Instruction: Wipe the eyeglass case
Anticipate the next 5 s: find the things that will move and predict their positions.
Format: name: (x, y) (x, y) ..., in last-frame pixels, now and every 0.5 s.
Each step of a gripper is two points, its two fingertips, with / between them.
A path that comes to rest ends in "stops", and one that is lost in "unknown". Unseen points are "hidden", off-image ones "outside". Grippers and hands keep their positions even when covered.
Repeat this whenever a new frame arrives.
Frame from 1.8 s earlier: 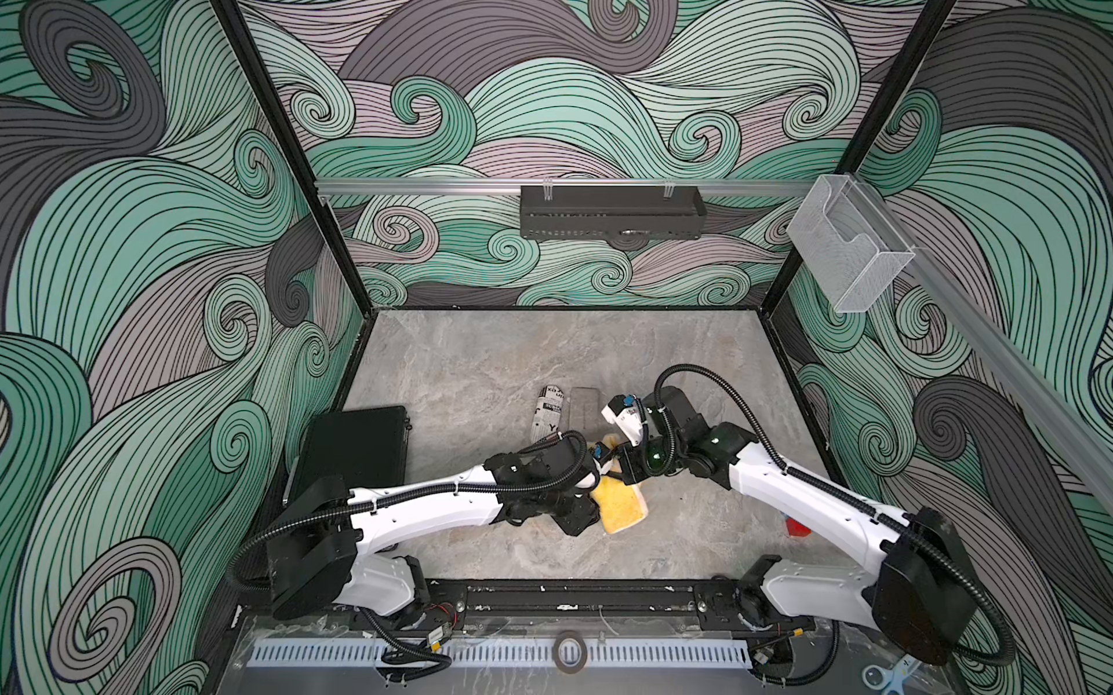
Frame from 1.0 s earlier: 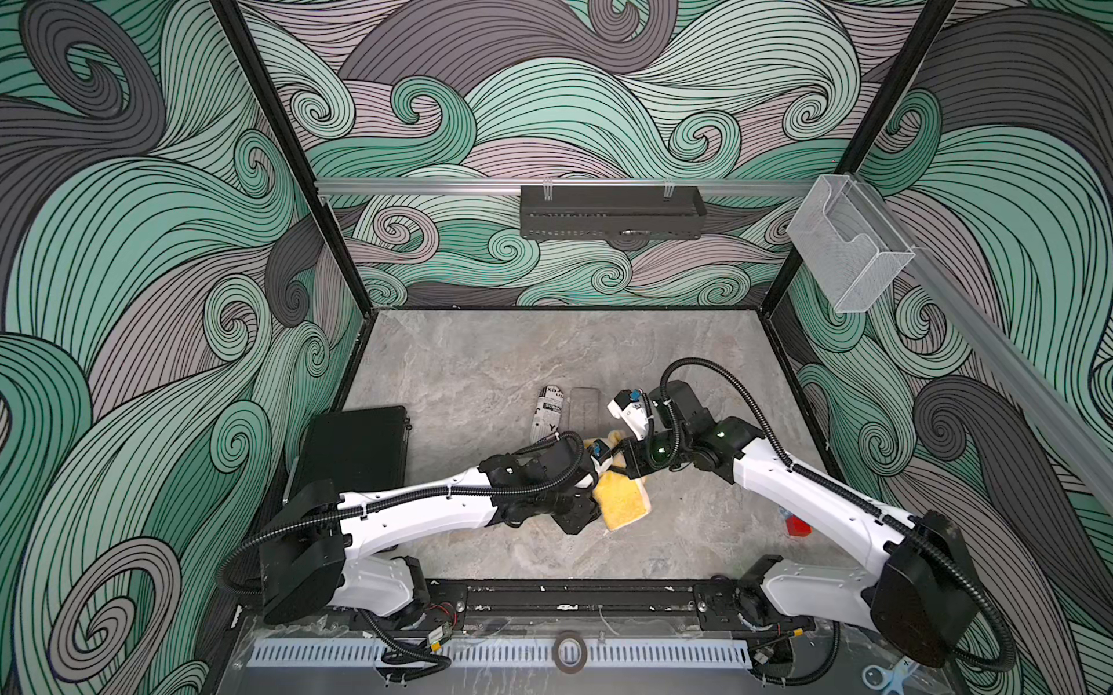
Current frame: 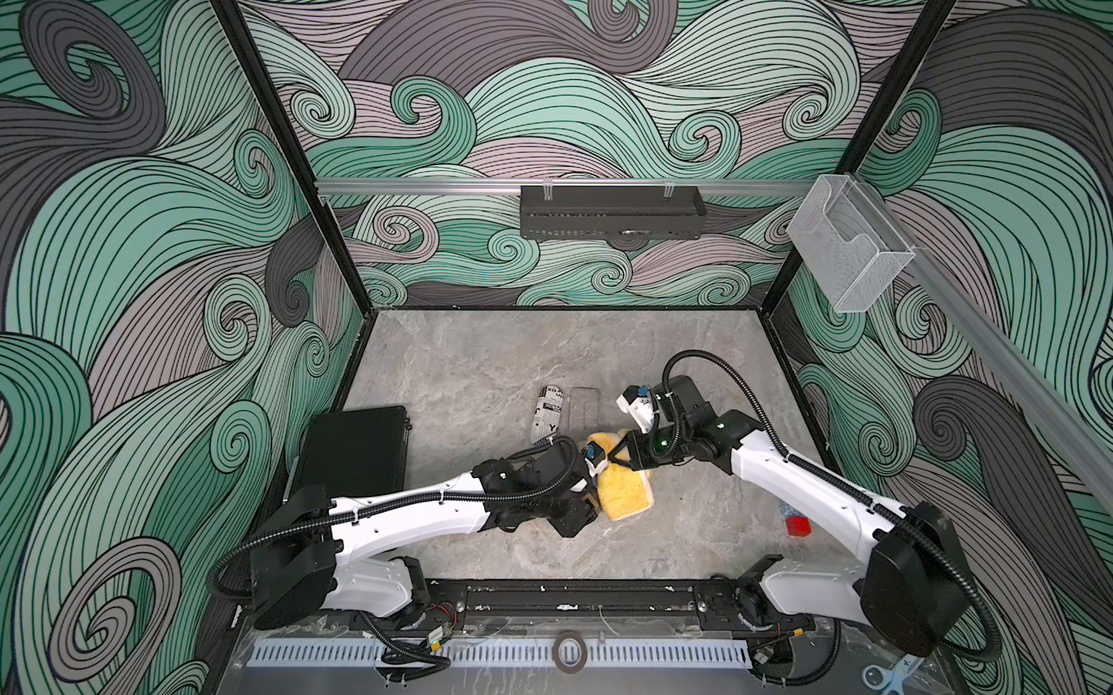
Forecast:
plaid eyeglass case: (590, 490) (586, 493) (580, 495) (574, 497) (574, 497) (588, 497) (586, 490) (584, 487) (582, 483) (580, 474) (578, 466)
yellow cloth: (621, 478) (637, 478) (642, 480) (647, 481) (647, 483) (640, 481) (621, 482) (616, 477) (615, 482) (625, 490) (636, 497)
robot's left gripper: (574, 494)/(593, 514) (568, 499)/(588, 517) (554, 504)/(575, 520) (555, 506)/(579, 524) (557, 508)/(577, 523) (567, 512)/(587, 524) (577, 500)/(592, 503) (574, 501)/(587, 502) (576, 497)/(589, 498) (573, 494)/(586, 495) (567, 476)/(578, 477)
robot's right gripper: (610, 459)/(614, 458) (628, 459)/(632, 458) (642, 462)/(646, 461) (643, 464)/(647, 464) (642, 466)/(647, 465) (633, 463)/(637, 462) (603, 472)/(606, 470) (612, 457)/(617, 455) (623, 451)/(627, 450) (608, 459)/(612, 456) (639, 474)/(643, 471)

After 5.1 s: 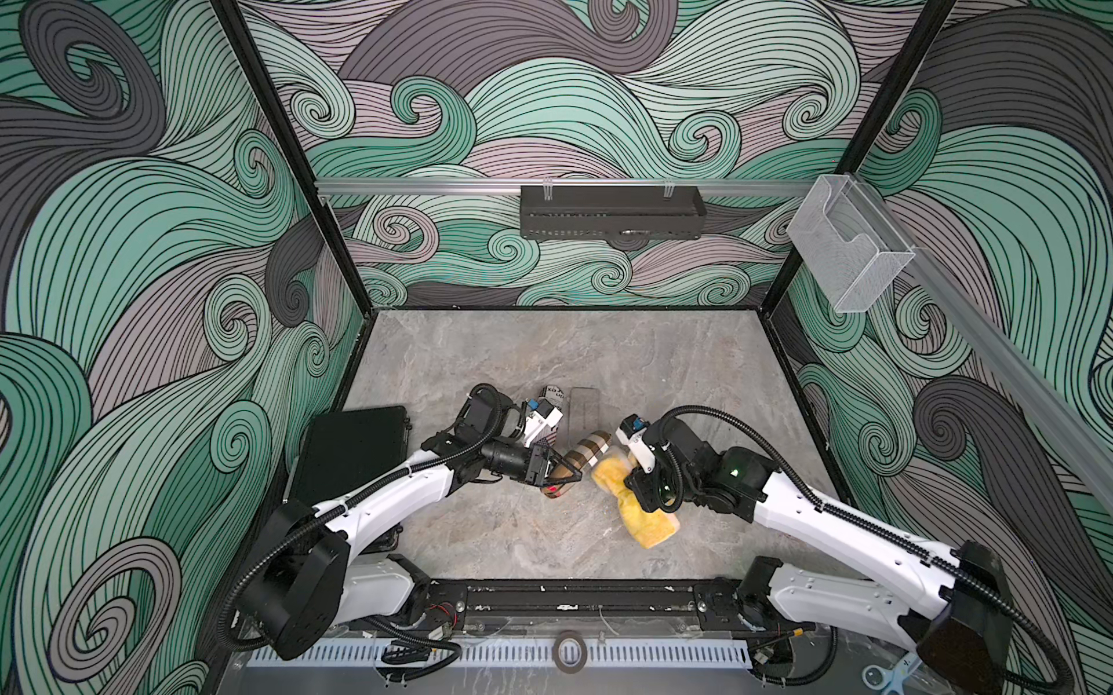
plaid eyeglass case: (577, 464) (581, 466) (583, 468) (586, 469) (586, 471) (585, 473) (584, 477) (583, 482) (583, 487) (583, 492) (594, 487)
yellow cloth: (638, 499) (628, 496) (620, 506) (632, 498) (627, 505) (637, 490) (642, 474) (624, 464) (624, 467) (622, 471) (650, 457)
robot's left gripper: (568, 477)/(579, 478) (572, 480)/(582, 481) (573, 482)/(583, 482) (577, 484)/(587, 484) (577, 483)/(587, 484) (577, 487)/(587, 488) (577, 493)/(587, 494) (576, 497)/(587, 500) (577, 500)/(587, 503) (577, 501)/(589, 506) (581, 491)/(597, 506)
robot's right gripper: (627, 482)/(632, 479) (623, 464)/(628, 462) (596, 494)/(599, 490) (617, 474)/(621, 471) (598, 494)/(601, 490) (609, 488)/(612, 485) (643, 446)/(648, 445) (621, 447)/(625, 446) (615, 449)/(619, 449) (611, 453)/(615, 452) (651, 440)/(656, 440)

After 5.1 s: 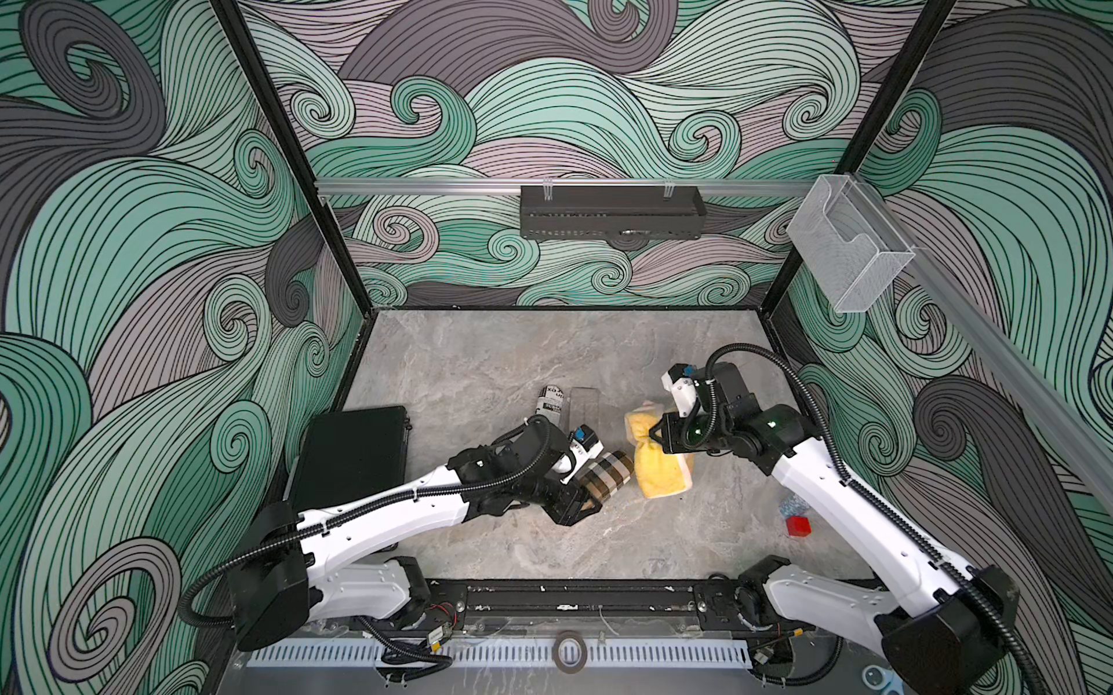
plaid eyeglass case: (596, 485) (596, 485) hidden hidden hidden hidden hidden hidden (482, 507) (483, 509) (501, 497)
yellow cloth: (657, 453) (624, 455) (613, 459) (601, 462) (618, 470) (638, 472) (640, 472) (637, 475) (635, 478) stops
robot's left gripper: (580, 490)/(598, 507) (578, 479)/(594, 504) (587, 482)/(598, 510) (583, 482)/(595, 510) (574, 485)/(587, 512) (530, 479)/(551, 496) (474, 489)/(499, 490) (470, 499)/(497, 497) (468, 512)/(507, 507) (492, 519)/(526, 514) (521, 504)/(553, 502)
robot's right gripper: (651, 434)/(656, 434) (613, 435)/(616, 434) (577, 462)/(579, 461) (609, 452)/(612, 451) (597, 458)/(600, 456) (634, 455)/(638, 454) (625, 457)/(629, 456) (623, 458)/(627, 457) stops

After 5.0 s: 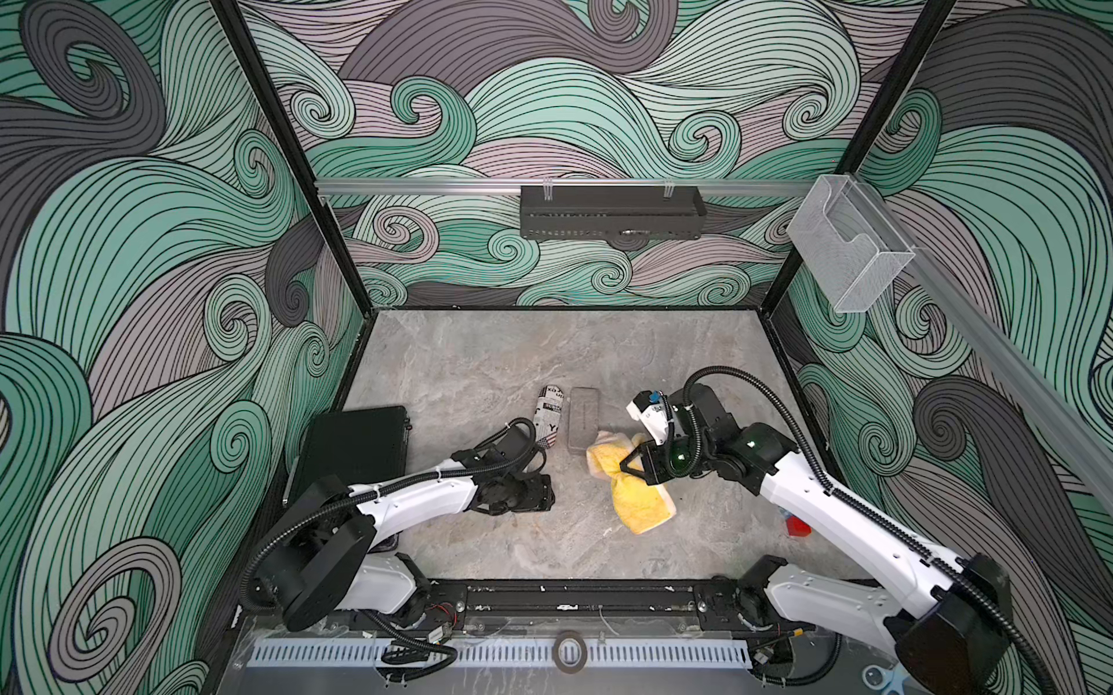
plaid eyeglass case: (501, 497) (491, 488) (486, 482) (486, 481) (487, 482) (487, 482) (491, 481) (531, 475) (558, 475) (562, 479) (564, 483)
yellow cloth: (633, 483) (634, 486) (635, 487) (634, 487) (633, 487) (632, 487) (629, 483) (607, 460) (592, 464) (590, 476) (594, 478)
robot's left gripper: (521, 504)/(553, 502) (516, 476)/(551, 479) (477, 468)/(516, 468) (468, 479)/(507, 473) (472, 499)/(511, 492) (469, 501)/(502, 496) (475, 503)/(500, 501) (523, 493)/(544, 499) (549, 496)/(568, 508) stops
robot's right gripper: (622, 466)/(626, 465) (624, 469)/(627, 468) (623, 470)/(627, 469) (623, 471)/(627, 470) (621, 471)/(625, 470) (623, 472)/(626, 471) (620, 468)/(624, 466) (601, 444)/(604, 442) (573, 449)/(576, 448) (580, 460)/(583, 458) (569, 470)/(573, 469)

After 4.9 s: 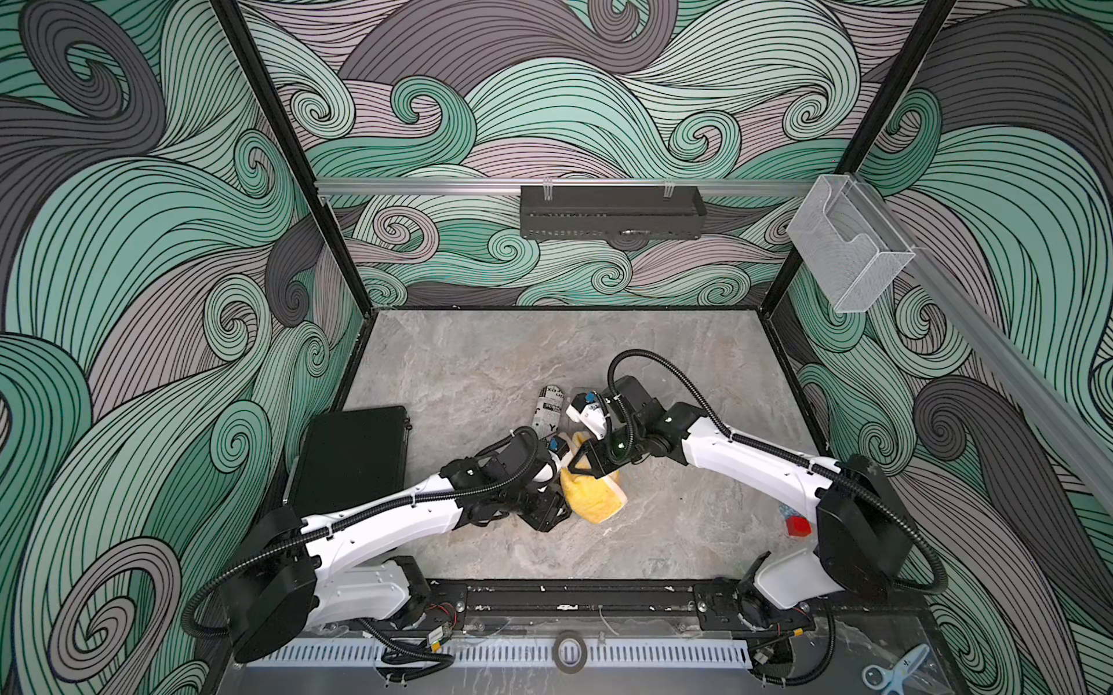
plaid eyeglass case: (563, 483) (567, 483) (567, 485) (567, 485) (567, 485) (568, 483) (572, 478) (572, 480) (574, 480) (577, 477) (585, 471)
yellow cloth: (591, 481) (602, 470) (597, 480) (601, 474) (602, 476) (598, 484) (602, 481) (608, 476) (613, 471) (623, 466) (644, 477)
robot's left gripper: (549, 498)/(568, 513) (551, 497)/(570, 512) (551, 496)/(571, 512) (551, 494)/(571, 510) (553, 494)/(572, 510) (554, 493)/(574, 508) (557, 487)/(574, 493) (561, 490)/(574, 494) (560, 494)/(573, 497) (562, 493)/(575, 496) (569, 485)/(579, 487)
robot's right gripper: (571, 469)/(575, 467) (593, 455)/(597, 454) (588, 459)/(592, 458) (574, 470)/(577, 468) (586, 464)/(590, 463) (606, 454)/(610, 453) (588, 469)/(591, 467) (614, 452)/(618, 451) (598, 458)/(602, 456) (596, 461)/(600, 459) (642, 459)/(646, 457)

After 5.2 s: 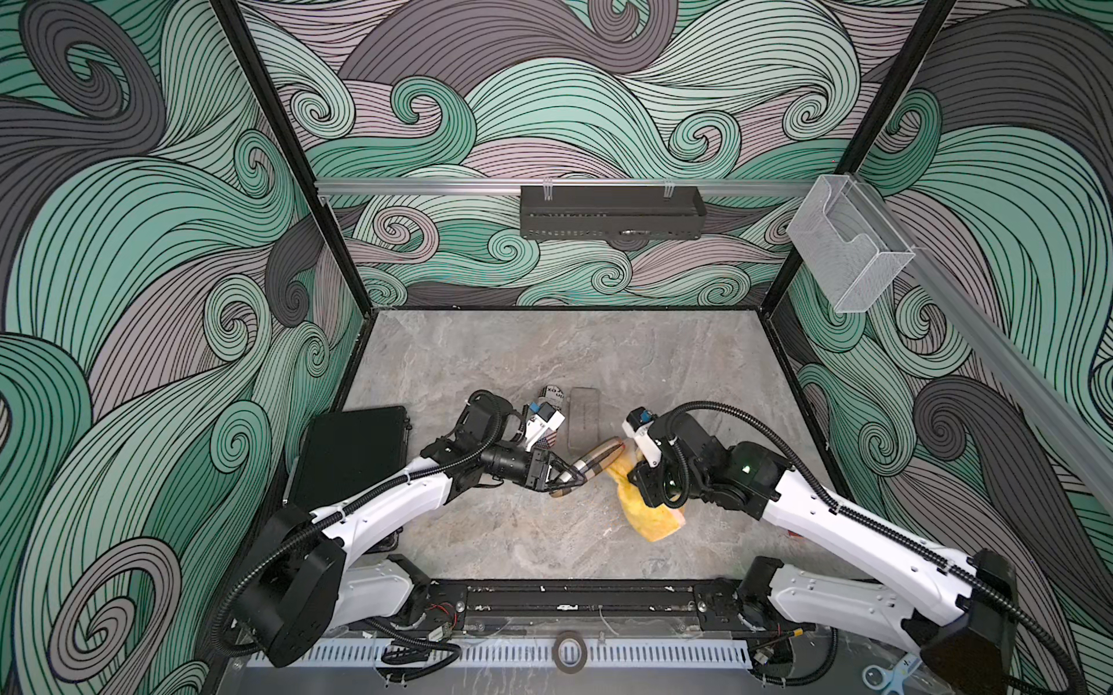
yellow cloth: (645, 492) (631, 502) (623, 509) (649, 485) (637, 488) (631, 459) stops
robot's right gripper: (631, 477)/(635, 475) (616, 478)/(621, 475) (604, 487)/(609, 484) (631, 464)/(636, 461) (620, 467)/(625, 464) (628, 441)/(631, 440) (630, 445)/(634, 445) (620, 445)/(623, 444) (629, 441)/(633, 440) (638, 455)/(643, 454) (630, 444)/(634, 443)

